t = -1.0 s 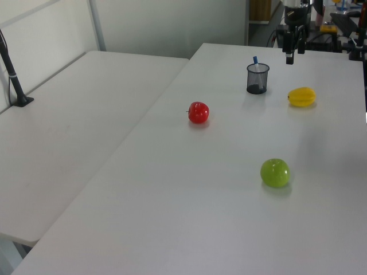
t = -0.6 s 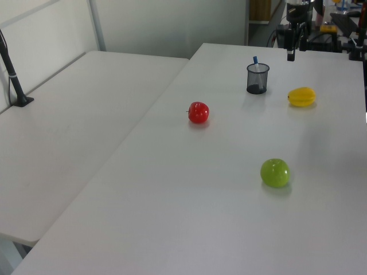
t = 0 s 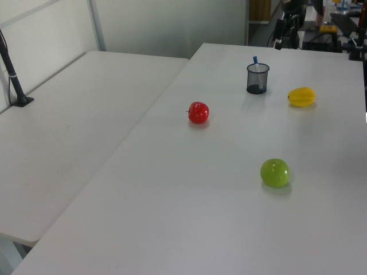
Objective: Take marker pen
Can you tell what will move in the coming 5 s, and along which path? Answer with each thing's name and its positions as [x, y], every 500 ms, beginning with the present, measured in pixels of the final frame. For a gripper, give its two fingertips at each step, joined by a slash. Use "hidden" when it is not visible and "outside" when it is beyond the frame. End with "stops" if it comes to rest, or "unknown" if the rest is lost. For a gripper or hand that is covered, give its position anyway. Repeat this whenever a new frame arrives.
blue and white marker pen: [258, 73] [258, 73] [258, 73] [258, 73] [258, 73] [258, 73] [257, 73] [259, 72] [259, 56] [263, 49] [275, 65]
gripper: [291, 41]/[278, 48] [284, 36]/[268, 42] [277, 40]/[261, 45] [268, 44]/[252, 46] [263, 50]/[248, 51] [258, 57]/[246, 58] [254, 59]/[249, 59] [255, 60]/[252, 60] [256, 44]/[252, 44] [259, 25]/[256, 25] [262, 49]/[259, 50]

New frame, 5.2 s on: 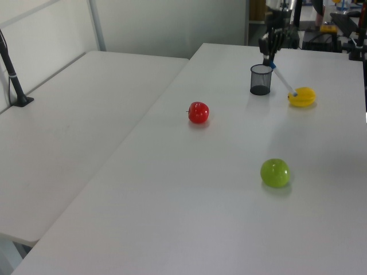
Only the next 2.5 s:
blue and white marker pen: [283, 79] [304, 110] [307, 128] [304, 141] stops
gripper: [269, 65]/[267, 66] [284, 101]/[283, 104] [287, 124]/[286, 127] [286, 123]/[283, 132] [284, 92]/[276, 105] [299, 60]/[290, 71]

